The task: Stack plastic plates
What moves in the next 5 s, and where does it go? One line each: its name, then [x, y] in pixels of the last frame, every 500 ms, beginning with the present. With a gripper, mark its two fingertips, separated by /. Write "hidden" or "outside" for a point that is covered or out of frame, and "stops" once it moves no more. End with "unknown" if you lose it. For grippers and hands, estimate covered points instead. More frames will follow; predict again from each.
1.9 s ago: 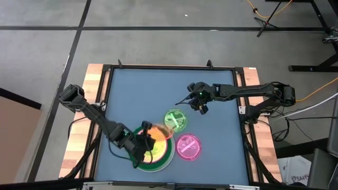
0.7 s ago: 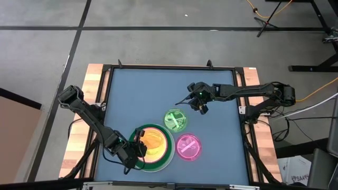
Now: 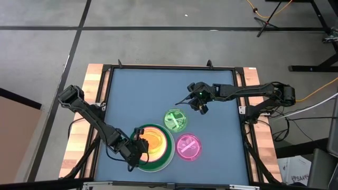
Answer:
robot's left gripper: [147, 147]/[147, 150] [149, 148]/[149, 151] [153, 150]/[152, 154] [156, 144]/[155, 148] [159, 137]/[159, 141] [162, 129]/[162, 132] [163, 121]/[163, 125] [164, 118]/[164, 122] stops
robot's right gripper: [188, 102]/[187, 99] [188, 102]/[187, 99] [188, 102]/[187, 99] [188, 102]/[187, 99] [188, 105]/[186, 102] [187, 104]/[186, 101] [186, 107]/[186, 103] [184, 114]/[182, 111] [188, 122]/[185, 120] [189, 122]/[187, 120] [185, 123]/[183, 121]

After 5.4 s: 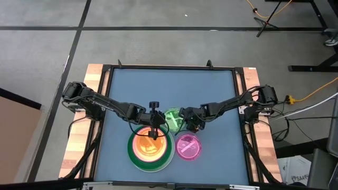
translucent green plate: [174, 119] [173, 118] [170, 115] [166, 105] [164, 102] [162, 104] [161, 105] [161, 107] [161, 111] [161, 112] [161, 114]
robot's left gripper: [164, 118]/[164, 121] [164, 118]/[164, 121] [164, 117]/[164, 121] [164, 114]/[164, 117] [163, 110]/[163, 113] [162, 108]/[162, 112] [157, 109]/[158, 113] [158, 110]/[158, 112] stops
robot's right gripper: [185, 122]/[182, 120] [184, 121]/[184, 121] [180, 119]/[180, 119] [175, 108]/[175, 108] [172, 109]/[172, 109] [171, 111]/[171, 111] [170, 112]/[170, 112] [170, 112]/[170, 112] [170, 110]/[169, 110] [170, 111]/[169, 108] [174, 112]/[172, 109]

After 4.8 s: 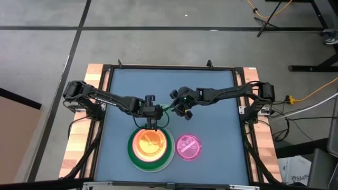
translucent green plate: [161, 113] [161, 115] [161, 119] [159, 128] [157, 136] [154, 140] [151, 141] stops
robot's left gripper: [158, 112]/[158, 113] [158, 115]/[158, 115] [157, 121]/[157, 122] [155, 135]/[155, 136] [149, 144]/[149, 144] [146, 145]/[146, 146] [145, 147]/[145, 147] [146, 146]/[146, 146] [146, 145]/[145, 149] [143, 150]/[142, 154] [145, 147]/[145, 151]
robot's right gripper: [171, 111]/[170, 108] [177, 110]/[175, 108] [179, 105]/[177, 103] stops

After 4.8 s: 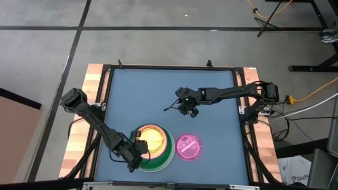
translucent magenta plate: [188, 147] [188, 147] [188, 147] [188, 147] [188, 147] [189, 147] [190, 146] [191, 146] [192, 146] [191, 144] [176, 141]
robot's right gripper: [179, 105]/[177, 103] [178, 114]/[177, 111] [184, 128]/[182, 126] [190, 132]/[188, 130] [190, 134]/[189, 131] [190, 135]/[189, 132] [190, 136]/[189, 134] [189, 135]/[189, 135] [188, 135]/[188, 135] [185, 133]/[185, 133] [173, 130]/[173, 130]

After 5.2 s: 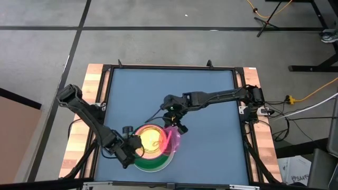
translucent magenta plate: [168, 139] [157, 135] [153, 137] [152, 139] stops
robot's left gripper: [137, 144]/[138, 148] [135, 142]/[135, 147] [134, 142]/[134, 146] [134, 142]/[134, 146] [134, 142]/[134, 146] [134, 142]/[134, 146] [135, 140]/[135, 145] [145, 129]/[146, 133] [154, 113]/[155, 117] [150, 95]/[151, 100] [131, 84]/[132, 89]
robot's right gripper: [165, 128]/[165, 128] [154, 121]/[154, 121] [151, 124]/[151, 124] [151, 125]/[151, 125] [152, 126]/[152, 126] [152, 127]/[151, 125] [153, 127]/[151, 124] [154, 123]/[153, 121] [163, 108]/[162, 108] [178, 98]/[178, 98] [192, 97]/[192, 97]

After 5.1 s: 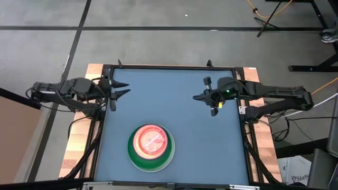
robot's left gripper: [130, 85]/[130, 89] [126, 89]/[127, 93] [129, 93]/[130, 97] [131, 95]/[132, 99] [132, 95]/[133, 99] [132, 95]/[133, 99] [132, 96]/[133, 99] [132, 96]/[133, 99] [134, 103]/[134, 107] stops
robot's right gripper: [194, 98]/[194, 98] [204, 100]/[204, 100] [207, 103]/[207, 103] [207, 106]/[207, 106] [210, 107]/[210, 107] [213, 106]/[213, 106] [213, 102]/[213, 102] stops

